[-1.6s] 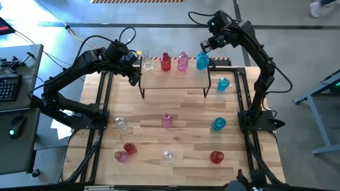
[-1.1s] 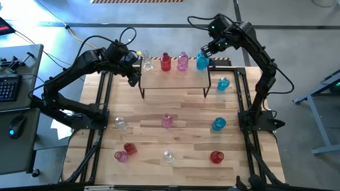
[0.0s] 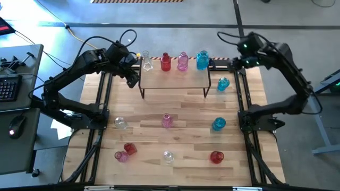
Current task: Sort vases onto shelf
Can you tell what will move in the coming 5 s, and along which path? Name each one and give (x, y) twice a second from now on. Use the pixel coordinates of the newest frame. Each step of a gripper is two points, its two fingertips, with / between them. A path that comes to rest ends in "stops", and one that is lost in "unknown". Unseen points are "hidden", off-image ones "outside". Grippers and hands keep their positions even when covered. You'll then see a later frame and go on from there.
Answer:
robot's right gripper: (232, 64)/(238, 62) (236, 75)/(242, 73) (230, 79)/(236, 78) (228, 79)/(234, 79) (226, 80)/(231, 79) stops

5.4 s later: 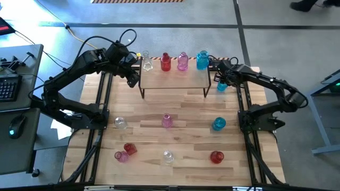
small blue glass vase: (223, 84) (224, 85) (226, 88) (226, 88) (227, 86) (229, 76) (226, 65) (215, 64) (207, 69) (203, 73) (202, 73)
robot's right gripper: (224, 81)/(230, 83) (227, 83)/(228, 83) (228, 85)/(228, 85) (227, 87)/(227, 87) (228, 86)/(228, 86) (234, 74)/(234, 74) (231, 62)/(231, 62) (219, 61)/(219, 61) (210, 67)/(210, 67) (206, 70)/(206, 70) (205, 69)/(205, 69)

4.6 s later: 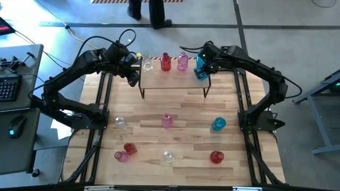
robot's left gripper: (138, 74)/(140, 76) (138, 74)/(140, 76) (138, 74)/(140, 76) (138, 74)/(140, 76) (138, 74)/(140, 76) (138, 74)/(140, 76) (138, 74)/(140, 76) (138, 74)/(140, 76) (138, 74)/(140, 76) (138, 82)/(140, 83) (129, 98)/(131, 100)
robot's right gripper: (205, 70)/(205, 70) (205, 69)/(205, 69) (204, 69)/(204, 69) (204, 69)/(204, 69) (204, 69)/(204, 69) (203, 68)/(206, 67) (204, 66)/(207, 65) (203, 65)/(206, 64) (205, 66)/(207, 65) (208, 73)/(210, 71) (206, 78)/(208, 76)

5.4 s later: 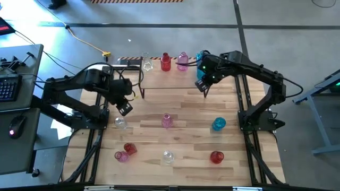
rounded clear glass vase: (121, 123) (121, 123) (121, 123) (121, 123) (122, 123) (125, 126) (129, 121) (134, 104) (139, 84) (141, 76) (143, 72)
robot's left gripper: (125, 104)/(127, 106) (118, 112)/(120, 115) (115, 117)/(117, 119) (115, 120)/(118, 121) (117, 121)/(119, 123) (120, 122)/(121, 123) (121, 117)/(122, 117) (127, 98)/(128, 99) (131, 80)/(132, 80) (135, 71)/(135, 72) (136, 69)/(137, 69)
robot's right gripper: (204, 82)/(206, 80) (202, 90)/(204, 89) (201, 97)/(203, 96) (201, 101)/(203, 99) (201, 101)/(203, 100) (201, 101)/(203, 99) (201, 99)/(203, 98) (201, 96)/(203, 95) (201, 92)/(203, 90) (202, 85)/(204, 83) (203, 81)/(205, 80)

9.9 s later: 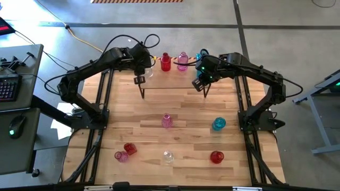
robot's left gripper: (143, 66)/(144, 70) (143, 65)/(143, 68) (144, 62)/(145, 66) (143, 64)/(143, 68) (140, 82)/(141, 85) (138, 93)/(138, 96) (133, 99)/(133, 102) (130, 104)/(130, 107) (129, 109)/(129, 113) (127, 114)/(127, 118) (127, 114)/(127, 118)
robot's right gripper: (200, 79)/(202, 78) (200, 79)/(202, 78) (200, 79)/(202, 78) (200, 81)/(202, 79) (198, 84)/(200, 83) (188, 90)/(190, 88) (178, 102)/(180, 100) (168, 110)/(170, 108) (165, 114)/(168, 111) (166, 116)/(170, 113) (167, 117)/(170, 114)

